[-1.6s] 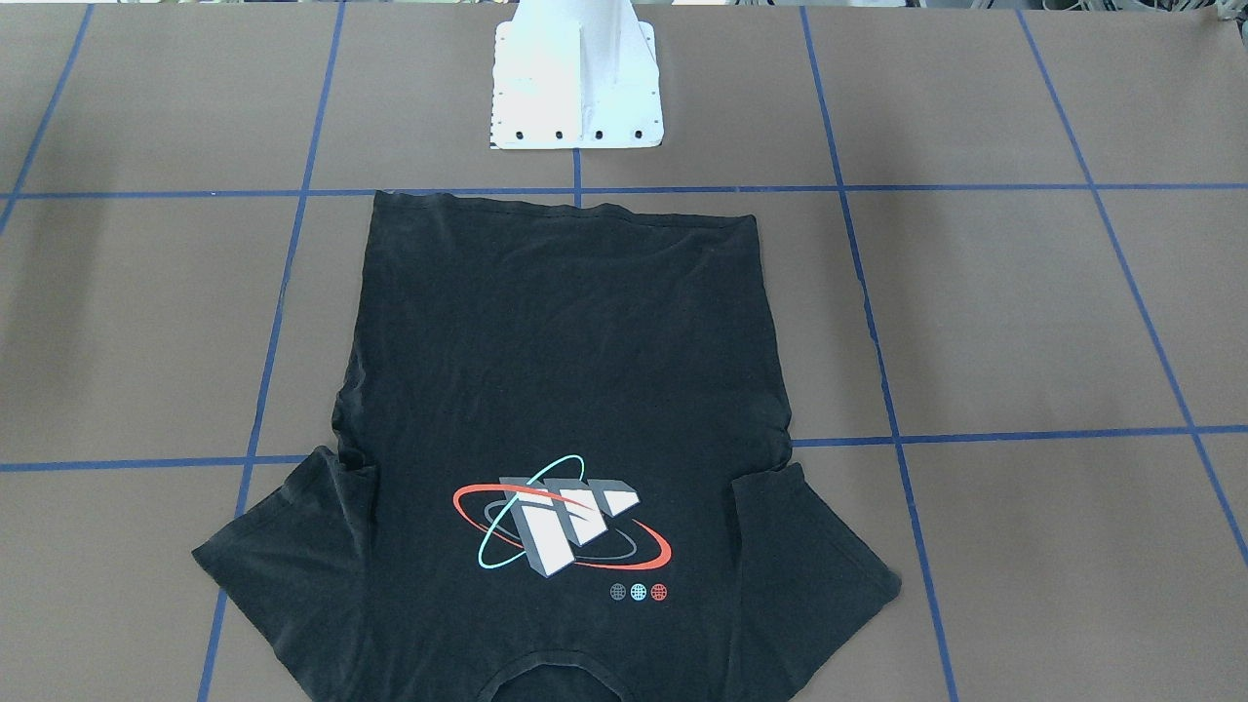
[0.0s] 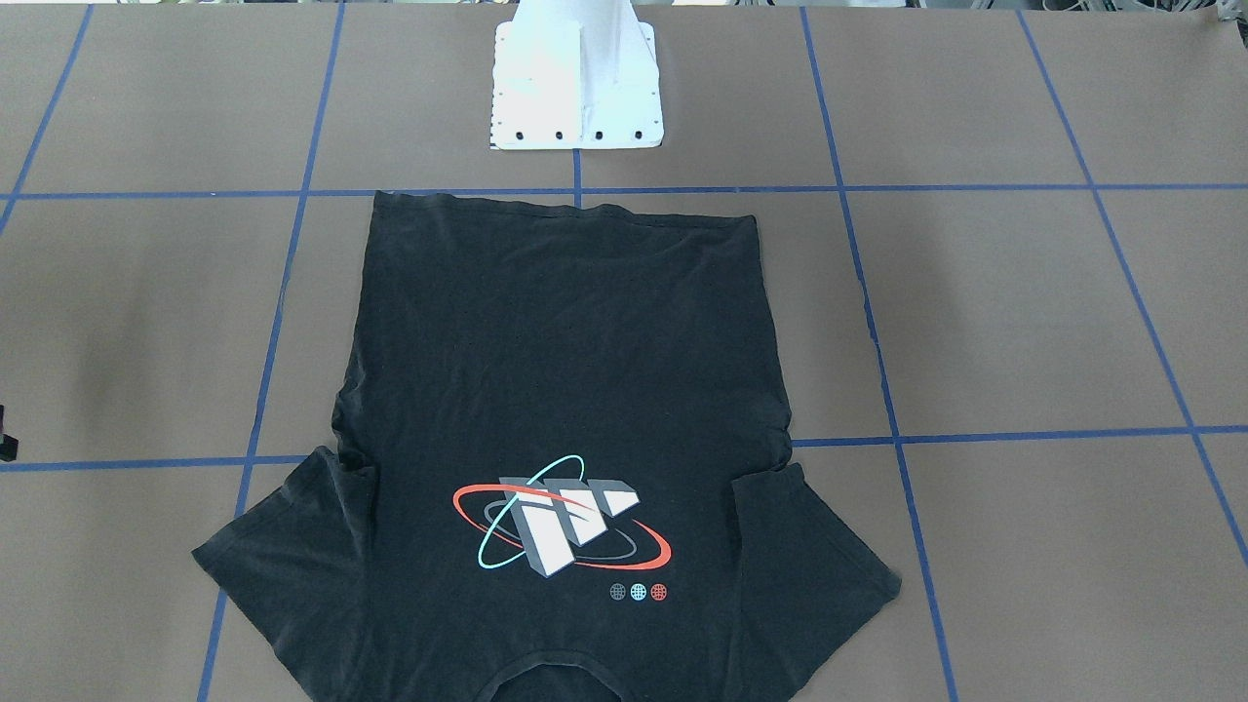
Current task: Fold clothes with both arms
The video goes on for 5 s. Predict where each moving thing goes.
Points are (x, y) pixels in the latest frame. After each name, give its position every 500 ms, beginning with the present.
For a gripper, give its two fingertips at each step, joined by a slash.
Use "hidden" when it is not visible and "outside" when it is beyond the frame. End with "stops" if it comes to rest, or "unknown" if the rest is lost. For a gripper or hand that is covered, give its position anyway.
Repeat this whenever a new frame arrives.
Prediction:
robot's left gripper: outside outside outside outside outside outside outside outside/(1237, 474) outside/(1233, 479) outside/(1206, 486) (1109, 539)/(1032, 527)
robot's right gripper: (17, 454)/outside (200, 509)/(119, 545) (247, 531)/(174, 564) (237, 540)/(181, 564) (228, 546)/(187, 563) (214, 557)/(213, 558) (297, 560)/(296, 560) (426, 582)/(426, 582) (501, 583)/(492, 586) (546, 580)/(476, 583) (485, 593)/(398, 600)

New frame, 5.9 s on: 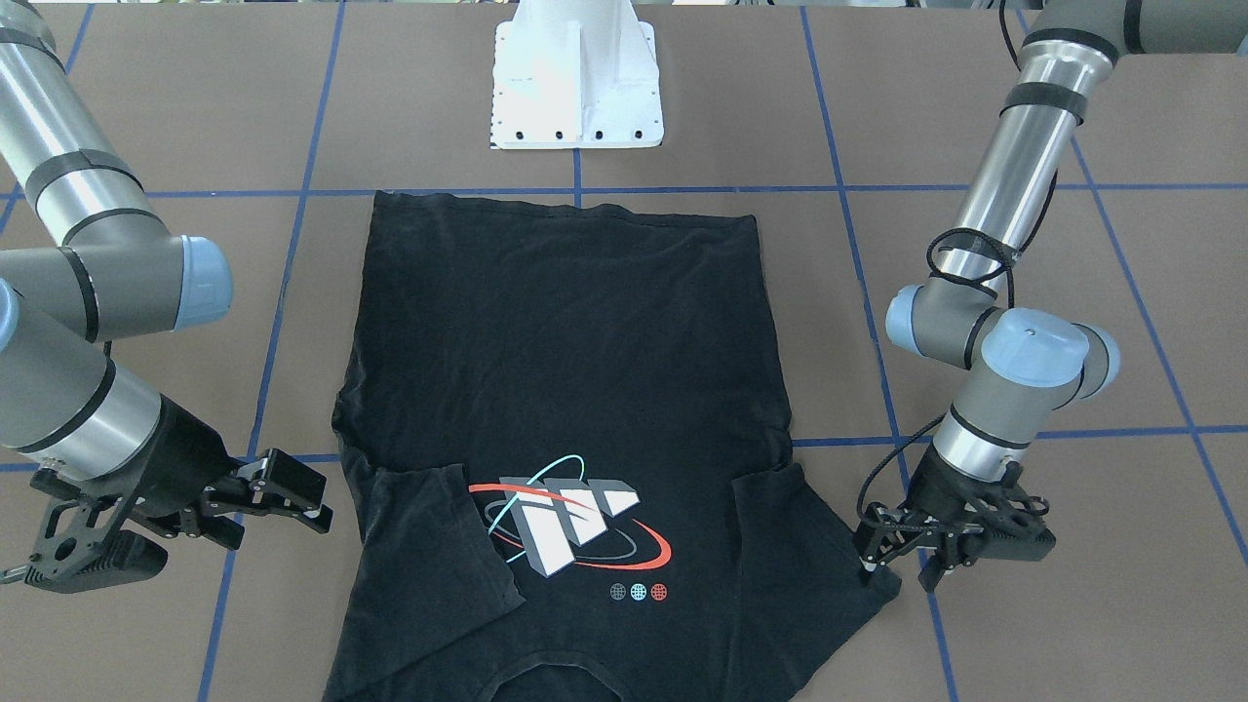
robot's left gripper: (923, 589)/(864, 585) (904, 585)/(865, 583) (899, 587)/(868, 585) (883, 590)/(881, 590) (854, 590)/(854, 590) (737, 564)/(736, 564) (649, 589)/(648, 589) (626, 578)/(609, 581) (691, 474)/(634, 474) (816, 325)/(767, 315) (807, 275)/(759, 269)
robot's right gripper: (326, 524)/(244, 541) (324, 524)/(242, 540) (323, 526)/(241, 542) (323, 527)/(242, 542) (321, 527)/(241, 541) (316, 523)/(236, 538) (307, 517)/(227, 532) (302, 516)/(222, 531) (298, 459)/(225, 473) (308, 332)/(248, 339) (352, 271)/(296, 275)

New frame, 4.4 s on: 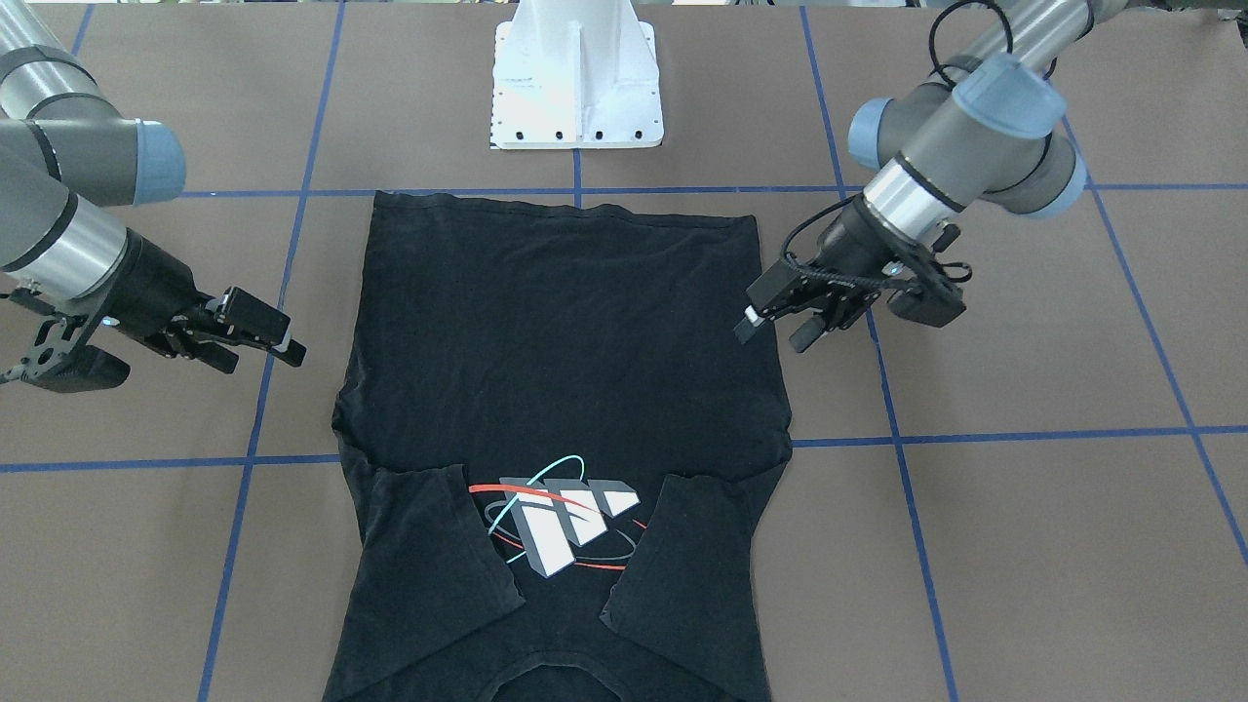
robot's left gripper: (787, 353)/(736, 345) (824, 285)/(776, 278) (762, 247)/(717, 242) (754, 239)/(709, 235) (749, 240)/(709, 237) (733, 222)/(731, 222) (747, 191)/(746, 190) (742, 191)/(742, 191) (736, 180)/(735, 180) stops
robot's right gripper: (301, 363)/(239, 370) (346, 276)/(289, 280) (358, 266)/(301, 270) (358, 264)/(302, 268) (358, 264)/(302, 268) (372, 259)/(315, 264) (403, 249)/(346, 254) (424, 234)/(368, 241) (413, 215)/(358, 222) (421, 197)/(366, 205) (426, 195)/(372, 202)

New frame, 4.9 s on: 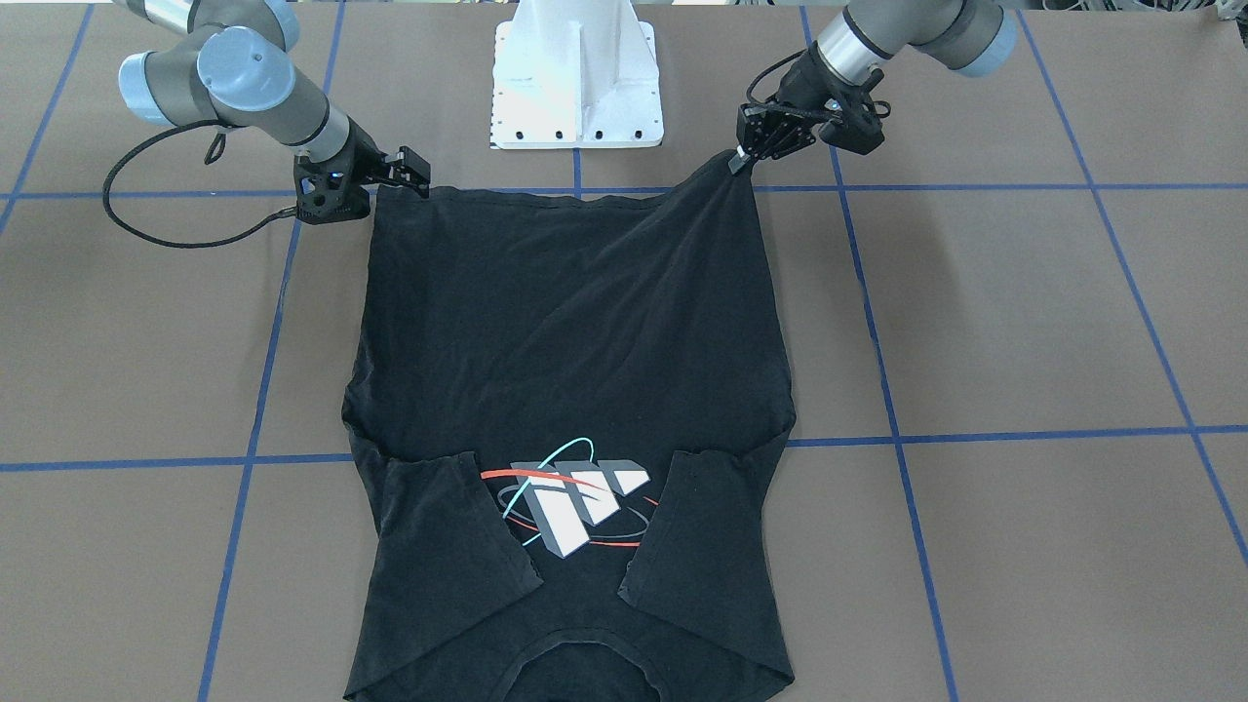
black printed T-shirt: (569, 452) (569, 452) (569, 452) (569, 450) (567, 437) (564, 424) (561, 405) (557, 382) (552, 356) (554, 362) (556, 381)
robot's left gripper: (732, 175)/(732, 175) (732, 176)/(731, 175) (731, 175)/(731, 175) (733, 174)/(733, 174) (762, 183)/(761, 183) (779, 193)/(778, 193) (769, 177)/(768, 177) (758, 131)/(757, 131) (722, 96)/(722, 96) (710, 97)/(710, 97) (744, 137)/(743, 137)
robot's right gripper: (426, 195)/(372, 202) (422, 198)/(382, 204) (410, 206)/(394, 208) (395, 207)/(394, 207) (365, 180)/(364, 180) (335, 174)/(334, 174) (328, 163)/(327, 164) (325, 123)/(324, 123) (332, 100)/(331, 100) (352, 132)/(351, 132) (343, 171)/(342, 171)

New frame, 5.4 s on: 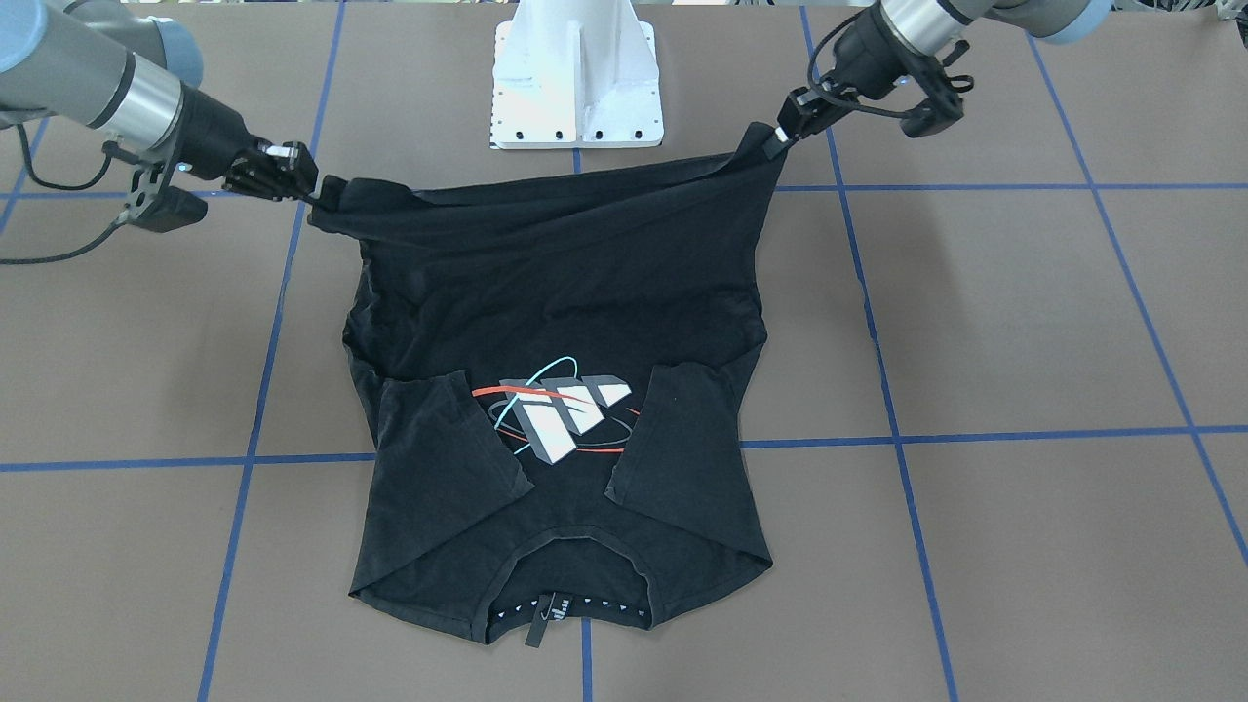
black printed T-shirt: (558, 396) (558, 428) (558, 460) (560, 471) (563, 475) stops
robot's left gripper: (774, 167)/(774, 167) (767, 305)/(767, 305) (801, 383)/(801, 383) (812, 419)/(812, 420) (824, 486)/(824, 486) (819, 499)/(819, 499) (804, 498)/(798, 503) (827, 470)/(789, 503) (836, 420)/(792, 446) (832, 402)/(787, 426) (833, 401)/(788, 425)
robot's right gripper: (332, 219)/(331, 219) (283, 304)/(282, 304) (260, 407)/(259, 407) (295, 458)/(294, 458) (310, 482)/(309, 481) (314, 503)/(313, 503) (334, 510)/(325, 508) (344, 512)/(297, 501) (367, 418)/(313, 412) (400, 352)/(348, 349) (385, 361)/(343, 357)

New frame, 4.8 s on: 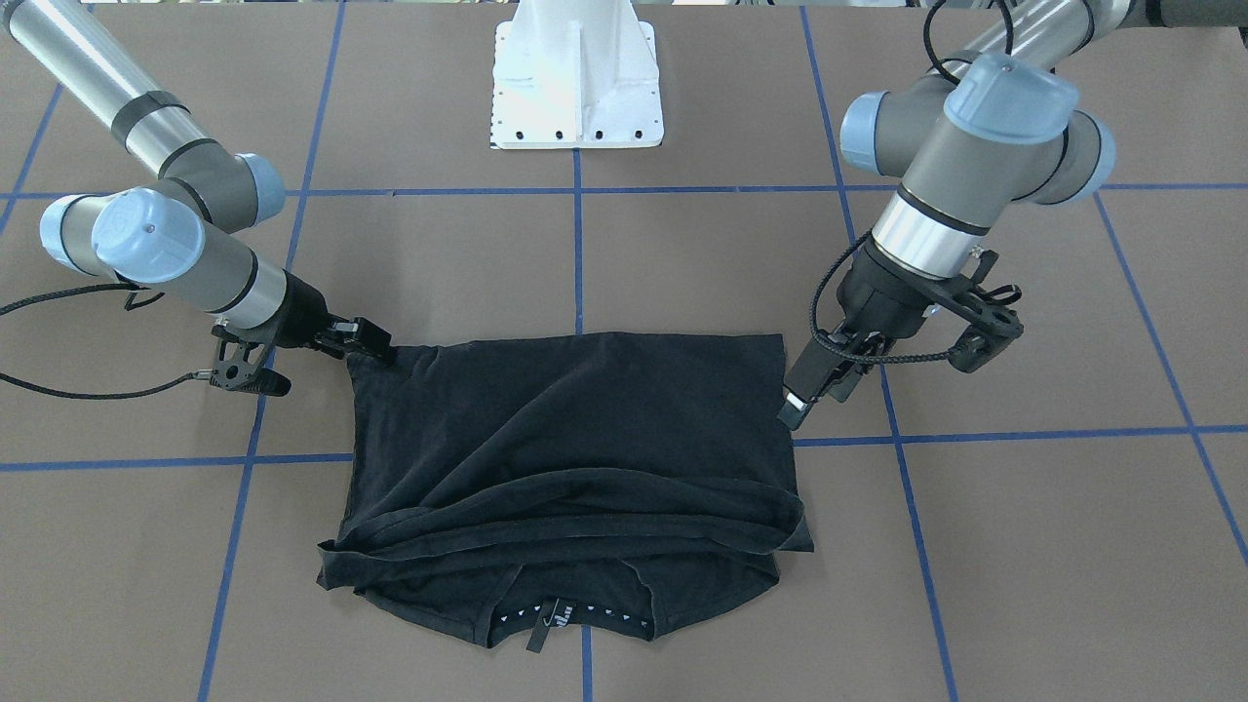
black printed T-shirt: (569, 480) (569, 480) (569, 480) (573, 473) (574, 424) (575, 371) (575, 322) stops
robot's left gripper: (833, 401)/(787, 425) (834, 401)/(789, 425) (835, 401)/(790, 426) (837, 401)/(793, 426) (843, 389)/(799, 412) (823, 369)/(777, 388) (800, 350)/(751, 364) (804, 364)/(757, 378) (803, 378)/(759, 394) (789, 380)/(754, 393) (772, 386)/(758, 391)
robot's right gripper: (393, 357)/(345, 353) (382, 361)/(350, 358) (393, 359)/(359, 356) (395, 331)/(392, 331) (499, 137)/(495, 137) (547, 99)/(509, 102) (497, 181)/(444, 182) (485, 208)/(432, 210) (483, 212)/(430, 213) (480, 214)/(427, 215) (475, 217)/(422, 218)

